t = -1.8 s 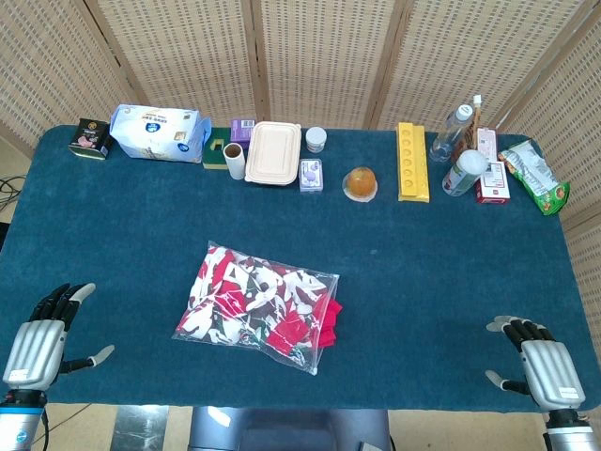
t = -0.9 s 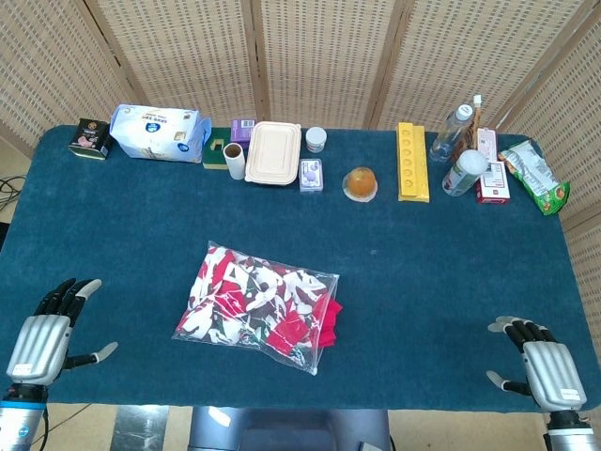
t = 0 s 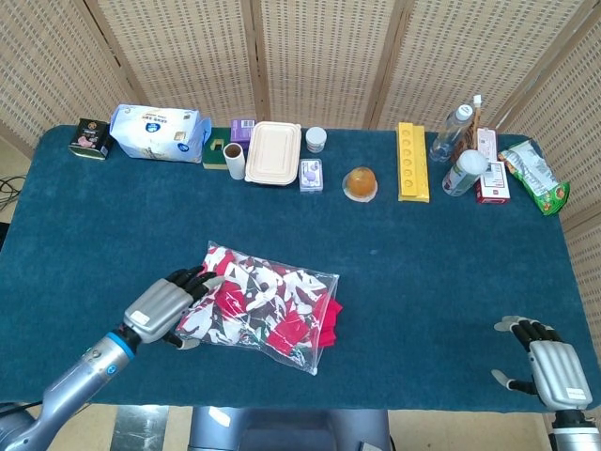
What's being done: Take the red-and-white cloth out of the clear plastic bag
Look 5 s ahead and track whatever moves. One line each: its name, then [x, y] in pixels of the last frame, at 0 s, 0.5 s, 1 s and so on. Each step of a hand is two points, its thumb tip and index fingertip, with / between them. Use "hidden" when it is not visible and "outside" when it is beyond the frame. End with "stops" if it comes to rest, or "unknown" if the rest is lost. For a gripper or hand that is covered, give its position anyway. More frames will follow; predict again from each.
clear plastic bag: [259, 305] [262, 306] [266, 308] [271, 309] [276, 307] [282, 294] [294, 290] [309, 304] stops
red-and-white cloth: [261, 304] [264, 304] [268, 304] [275, 306] [280, 304] [288, 291] [302, 288] [316, 301] stops
left hand: [197, 342]/[223, 279] [232, 338]/[262, 281] [262, 335]/[297, 283] [276, 329]/[306, 285] [288, 318]/[310, 284] [287, 303]/[309, 275] [291, 300]/[316, 278] [309, 315]/[334, 295] [313, 315]/[338, 297] stops
right hand: [493, 371]/[496, 327] [501, 371]/[505, 326] [508, 371]/[513, 327] [512, 374]/[519, 330] [510, 373]/[517, 328] [499, 361]/[502, 315] [471, 341]/[468, 296] [419, 333]/[404, 290] [389, 340]/[367, 301] [386, 334]/[362, 292] [386, 334]/[367, 299]

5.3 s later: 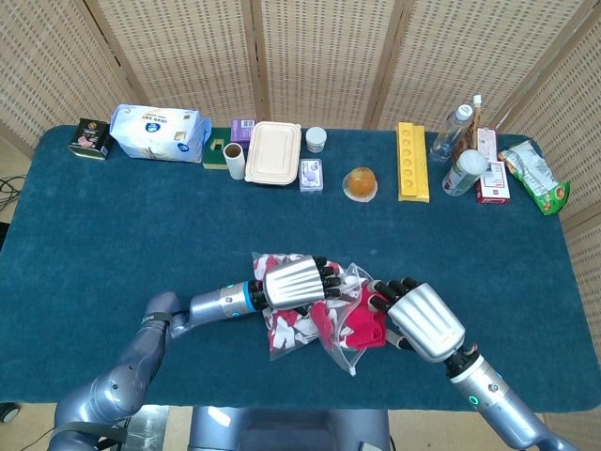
clear plastic bag: [312, 306] [313, 305] [313, 305] [313, 305] [313, 301] [320, 304] [325, 302] [327, 301] [328, 301] [331, 299] [331, 297]
red-and-white cloth: [318, 303] [318, 303] [317, 302] [317, 301] [318, 298] [326, 301] [330, 299] [332, 299] [334, 299] [338, 298] [339, 297]
left hand: [315, 315]/[339, 296] [315, 314]/[340, 294] [315, 313]/[340, 292] [315, 312]/[340, 291] [312, 307]/[337, 283] [313, 299]/[348, 261] [280, 288]/[308, 249] [247, 274]/[265, 242] [257, 266]/[272, 241] [268, 264]/[279, 247] [270, 262]/[278, 251]
right hand: [386, 334]/[371, 303] [385, 330]/[367, 303] [382, 327]/[364, 297] [380, 321]/[366, 294] [385, 316]/[373, 286] [393, 309]/[382, 281] [404, 307]/[393, 280] [411, 309]/[400, 283] [414, 308]/[403, 283] [417, 308]/[407, 283] [418, 307]/[408, 283]

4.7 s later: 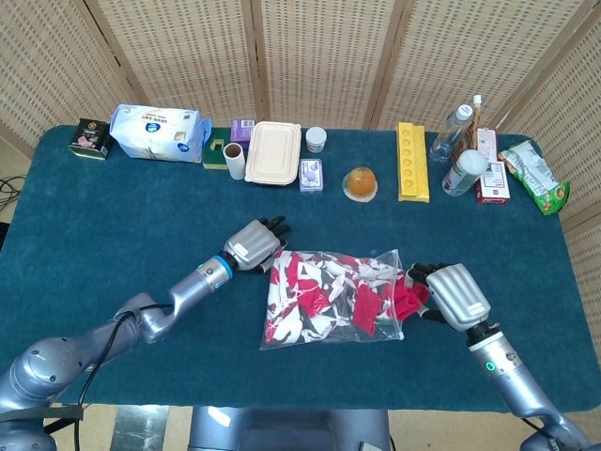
clear plastic bag: [333, 298] [330, 297] [323, 294] [301, 287] [270, 282] [235, 280] [203, 287] [194, 301] [203, 309] stops
red-and-white cloth: [340, 297] [338, 297] [332, 293] [320, 288] [321, 279] [333, 269] [360, 272] [384, 288] [387, 293] stops
left hand: [271, 263]/[280, 251] [270, 262]/[277, 251] [258, 260]/[265, 249] [232, 257]/[237, 247] [197, 256]/[200, 246] [161, 254]/[164, 244] [133, 254]/[136, 242] [125, 264]/[126, 231] [125, 279]/[119, 215] [110, 297]/[89, 232] [107, 337]/[80, 272]
right hand: [419, 307]/[408, 283] [418, 307]/[408, 284] [416, 308]/[405, 286] [412, 307]/[403, 286] [419, 299]/[412, 277] [440, 288]/[436, 266] [473, 287]/[470, 264] [486, 299]/[483, 258] [489, 316]/[485, 250] [502, 334]/[502, 268] [506, 352]/[507, 294]

